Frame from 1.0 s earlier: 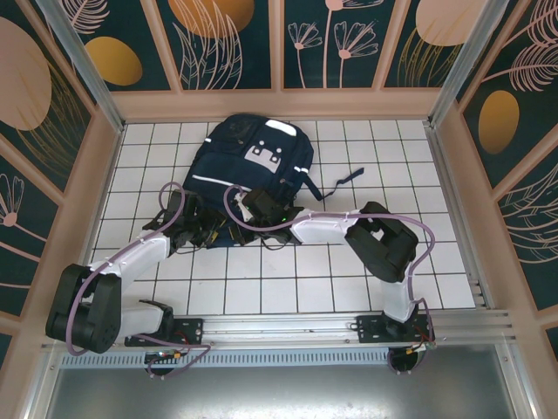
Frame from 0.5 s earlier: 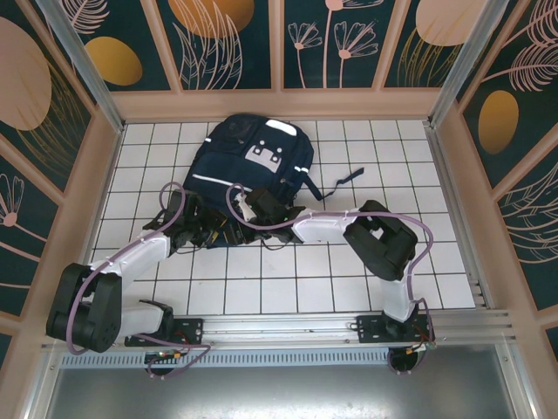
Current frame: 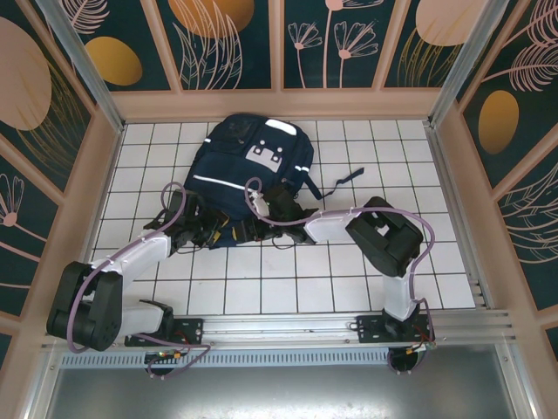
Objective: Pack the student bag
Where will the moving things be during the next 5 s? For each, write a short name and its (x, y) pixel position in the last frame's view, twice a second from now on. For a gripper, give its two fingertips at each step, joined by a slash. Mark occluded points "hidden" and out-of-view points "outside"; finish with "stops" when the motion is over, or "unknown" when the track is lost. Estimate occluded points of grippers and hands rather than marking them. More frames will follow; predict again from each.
robot's left gripper: (220, 231)/(226, 221) (220, 231)/(226, 221) (223, 226)/(223, 226) (220, 224)/(220, 224) (219, 220)/(219, 220) (234, 223)/(234, 223) (259, 214)/(283, 196) (159, 200)/(188, 184) (128, 210)/(157, 196) (144, 199)/(174, 190) (144, 194)/(175, 186)
robot's right gripper: (235, 234)/(243, 233) (236, 233)/(239, 233) (239, 233)/(240, 232) (280, 220)/(280, 220) (299, 199)/(300, 199) (318, 185)/(331, 186) (346, 167)/(375, 175) (376, 184)/(407, 194) (386, 187)/(416, 197) (381, 189)/(410, 195) (379, 186)/(408, 192)

